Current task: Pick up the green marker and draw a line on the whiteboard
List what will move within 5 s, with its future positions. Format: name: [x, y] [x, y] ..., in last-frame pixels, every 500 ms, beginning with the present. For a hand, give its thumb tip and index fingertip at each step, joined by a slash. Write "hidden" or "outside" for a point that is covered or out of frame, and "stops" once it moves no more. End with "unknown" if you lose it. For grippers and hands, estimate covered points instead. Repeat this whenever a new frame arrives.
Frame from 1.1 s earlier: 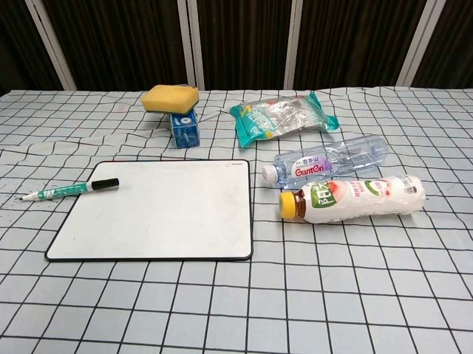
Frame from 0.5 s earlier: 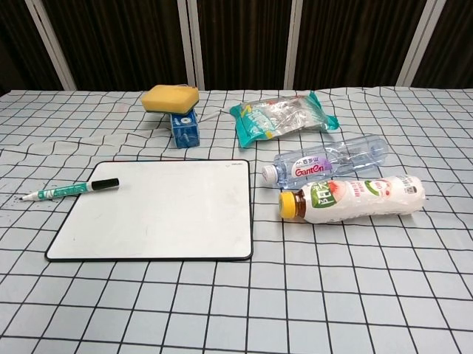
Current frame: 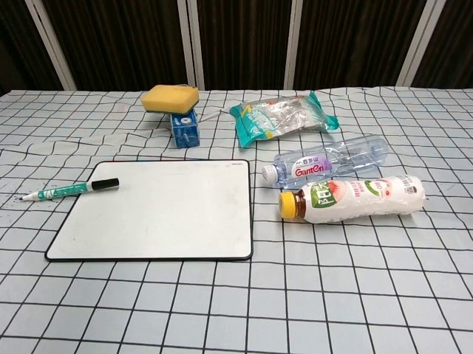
green marker with black cap: [71, 190] [71, 190] [71, 190] [75, 186] [89, 172] [128, 139] [181, 147] [194, 165] [177, 160] [156, 136] [184, 156]
left robot hand: outside [33, 178]/[37, 155] [62, 189]/[64, 172] [76, 194]/[76, 179] [92, 181]/[90, 167] [129, 151]/[125, 135] [183, 160]/[177, 144] [197, 177]/[192, 161] [179, 171]/[176, 157] [158, 148]/[153, 133] [185, 167]/[181, 153]

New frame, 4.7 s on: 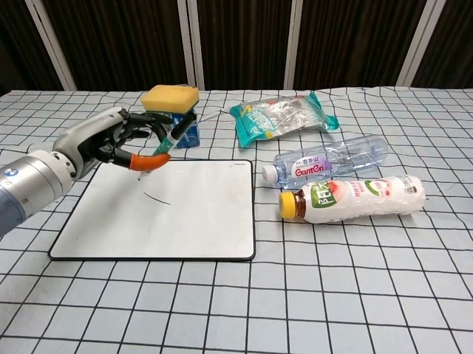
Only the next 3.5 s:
green marker with black cap: [168, 145] [194, 163] [202, 178] [164, 183] [111, 162] [68, 150] [61, 189] [62, 196]
left robot hand: [169, 156]/[165, 142] [195, 175]/[191, 160] [202, 189]/[199, 174] [165, 194]/[161, 179] [112, 174]/[108, 158] [69, 162]/[66, 144] [49, 193]/[54, 171] [32, 192]/[47, 135]

